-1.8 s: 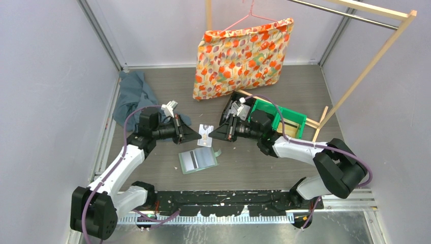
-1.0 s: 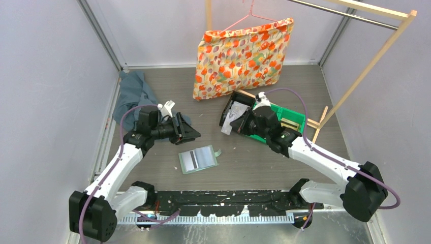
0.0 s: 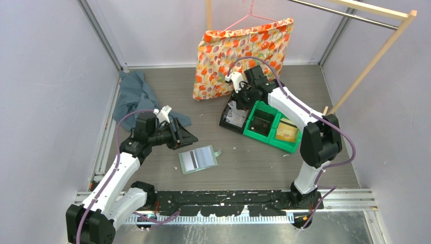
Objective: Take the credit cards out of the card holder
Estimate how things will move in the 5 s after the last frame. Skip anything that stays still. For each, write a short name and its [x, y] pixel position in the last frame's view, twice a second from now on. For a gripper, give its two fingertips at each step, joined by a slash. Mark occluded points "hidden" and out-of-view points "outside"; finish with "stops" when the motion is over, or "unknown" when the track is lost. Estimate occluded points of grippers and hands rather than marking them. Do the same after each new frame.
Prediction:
white patterned card: [234, 109] [235, 114] [236, 119] [236, 119] hidden [239, 115] stops
robot's left gripper: [193, 142]/[197, 139] [193, 143]/[197, 140] [193, 144]/[197, 141] [193, 144]/[197, 141] [189, 156]/[193, 152] [187, 165]/[189, 162] [186, 163]/[188, 161] [184, 158]/[187, 155] [185, 161]/[187, 158] stops
robot's right gripper: [238, 108]/[238, 108] [239, 113]/[239, 113] [238, 119]/[239, 117] [236, 114]/[240, 108] [206, 141]/[212, 136] [194, 161]/[198, 160] [194, 158]/[199, 158] [194, 158]/[198, 158] [195, 155]/[199, 156] stops

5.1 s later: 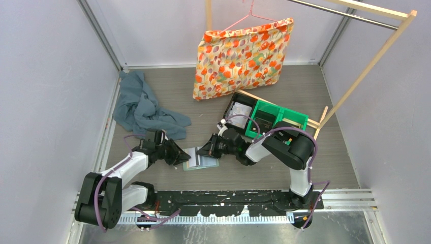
silver card with black stripe: [193, 158] [195, 157] [199, 156] [198, 156] [198, 156] [199, 156] [201, 157] [204, 157] stops
robot's left gripper: [188, 159]/[189, 157] [188, 158]/[189, 156] [188, 157]/[190, 154] [191, 152]/[193, 149] [191, 154]/[194, 151] [191, 155]/[193, 152] [191, 155]/[193, 152] [191, 155]/[193, 152] [191, 154]/[194, 150] [191, 159]/[194, 154] [191, 159]/[194, 155]
robot's right gripper: [198, 152]/[198, 152] [201, 152]/[201, 152] [203, 152]/[203, 152] [202, 152]/[202, 152] [202, 152]/[203, 153] [203, 152]/[203, 152] [207, 153]/[207, 153] stops

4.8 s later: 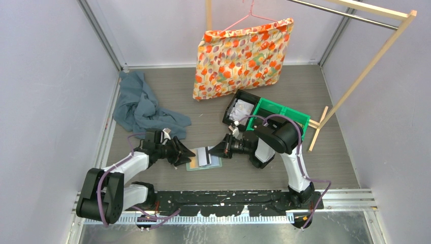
silver card with black stripe: [205, 156] [207, 159] [207, 159] [212, 159] [220, 160] hidden hidden [244, 99] [248, 106] [247, 107] [244, 107]
robot's right gripper: [209, 152]/[209, 152] [212, 155]/[212, 155] [212, 155]/[212, 155] [216, 157]/[217, 157] [226, 155]/[226, 155] [236, 123]/[236, 123] [244, 111]/[244, 111] [241, 96]/[241, 96] [249, 111]/[249, 111] [241, 107]/[241, 107] [237, 110]/[237, 110]

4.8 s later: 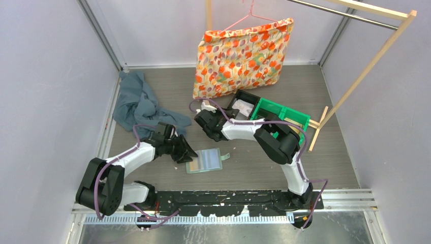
robot's left gripper: [193, 159]/[197, 155] [193, 159]/[197, 155] [193, 159]/[197, 155] [190, 155]/[195, 150] [189, 160]/[194, 156] [192, 160]/[197, 156] [197, 156]/[200, 154] [200, 153]/[201, 153] [210, 150]/[210, 150] [209, 154]/[211, 152] [199, 156]/[203, 154]
robot's right gripper: [238, 109]/[238, 109] [238, 112]/[239, 110] [239, 114]/[242, 108] [216, 116]/[228, 108] [222, 159]/[224, 158] [216, 160]/[217, 160] [218, 159]/[220, 159] [215, 156]/[219, 156] [223, 147]/[227, 147] [222, 150]/[227, 151] [223, 156]/[228, 157]

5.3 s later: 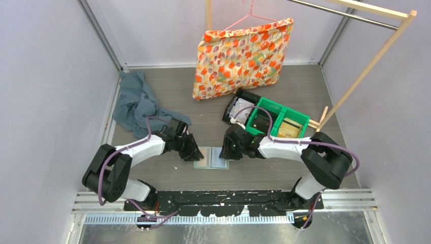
robot's left gripper: [200, 159]/[203, 157] [201, 159]/[204, 157] [206, 154]/[209, 152] [206, 148]/[210, 146] [193, 154]/[197, 152] [194, 158]/[197, 156] [195, 158]/[198, 156] [189, 153]/[193, 151] stops
robot's right gripper: [220, 157]/[225, 158] [219, 157]/[224, 157] [218, 155]/[222, 156] [226, 149]/[234, 150] [216, 154]/[224, 155] [212, 156]/[220, 157] [206, 154]/[214, 155] [216, 152]/[225, 154] [212, 154]/[220, 156] [203, 152]/[211, 154] [200, 151]/[208, 153]

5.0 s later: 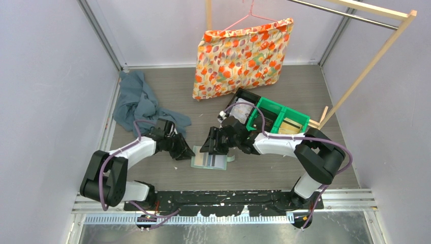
robot's left gripper: [191, 157]/[194, 154] [176, 145]/[180, 142] [191, 147]/[195, 144] [207, 155]/[211, 152] [209, 157]/[212, 155] [210, 157]/[212, 156] [208, 158]/[212, 156] [203, 156]/[206, 154] stops
robot's right gripper: [201, 151]/[209, 153] [190, 151]/[198, 153] [208, 144]/[216, 146] [218, 154]/[222, 155] [221, 154]/[225, 156] [217, 155]/[221, 157] [214, 155]/[218, 156] [212, 154]/[216, 155] [218, 156]/[221, 156] [216, 156]/[218, 157] [214, 156]/[216, 157]

